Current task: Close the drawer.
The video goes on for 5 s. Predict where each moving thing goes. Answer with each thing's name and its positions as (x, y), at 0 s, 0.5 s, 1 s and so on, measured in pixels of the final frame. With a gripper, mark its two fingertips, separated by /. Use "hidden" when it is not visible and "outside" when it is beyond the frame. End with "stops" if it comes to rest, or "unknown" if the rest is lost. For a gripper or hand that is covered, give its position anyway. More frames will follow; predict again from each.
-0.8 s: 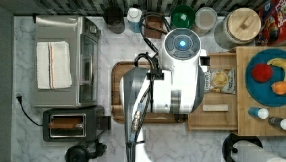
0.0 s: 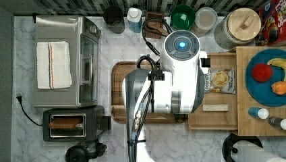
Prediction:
wooden drawer with black handle: (214, 91) (214, 91) (214, 91) (214, 91) (214, 91) (214, 91) (216, 91) (218, 91) (227, 91) (241, 91) (250, 91)
bag of potato chips: (215, 81) (215, 81) (215, 81) (215, 81) (215, 81) (215, 81) (216, 81) (219, 81) (228, 81) (240, 81) hidden
pale wooden block: (215, 108) (215, 108) (215, 108) (215, 108) (215, 108) (215, 108) (216, 108) (218, 108) (227, 108) (240, 108) hidden
gripper: (175, 79)/(170, 75) (177, 83)/(159, 75) (161, 77)/(147, 75) (154, 75)/(150, 75) (160, 81)/(157, 81) (161, 86)/(158, 87) (170, 83)/(166, 83) (179, 82)/(176, 83) (187, 82)/(183, 83) (206, 83)/(202, 84) (225, 83)/(222, 84)

